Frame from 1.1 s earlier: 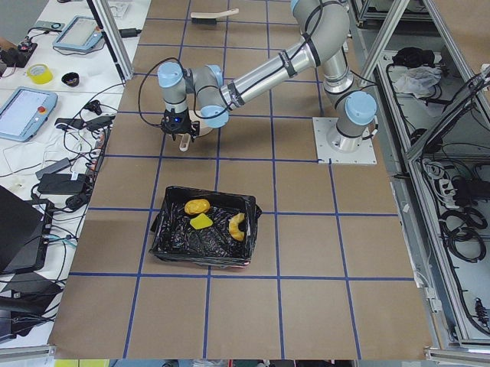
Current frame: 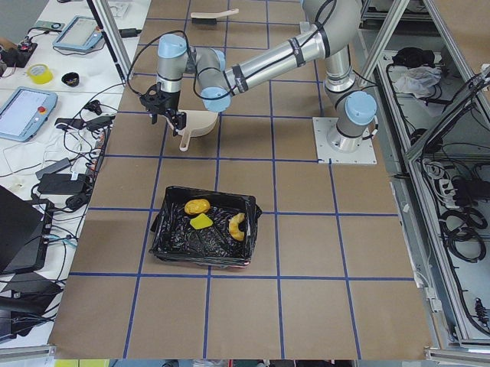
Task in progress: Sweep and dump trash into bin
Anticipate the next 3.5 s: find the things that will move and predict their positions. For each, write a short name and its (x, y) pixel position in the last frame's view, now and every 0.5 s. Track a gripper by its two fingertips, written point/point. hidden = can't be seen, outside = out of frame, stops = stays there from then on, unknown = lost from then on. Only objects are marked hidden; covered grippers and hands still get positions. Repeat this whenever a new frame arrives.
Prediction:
robot's left gripper: (174, 135)/(155, 124) (186, 109)/(173, 96) (193, 79)/(187, 64) (199, 64)/(199, 50) (209, 58)/(214, 44) (221, 60)/(226, 45) (222, 63)/(226, 49) (222, 65)/(226, 50)

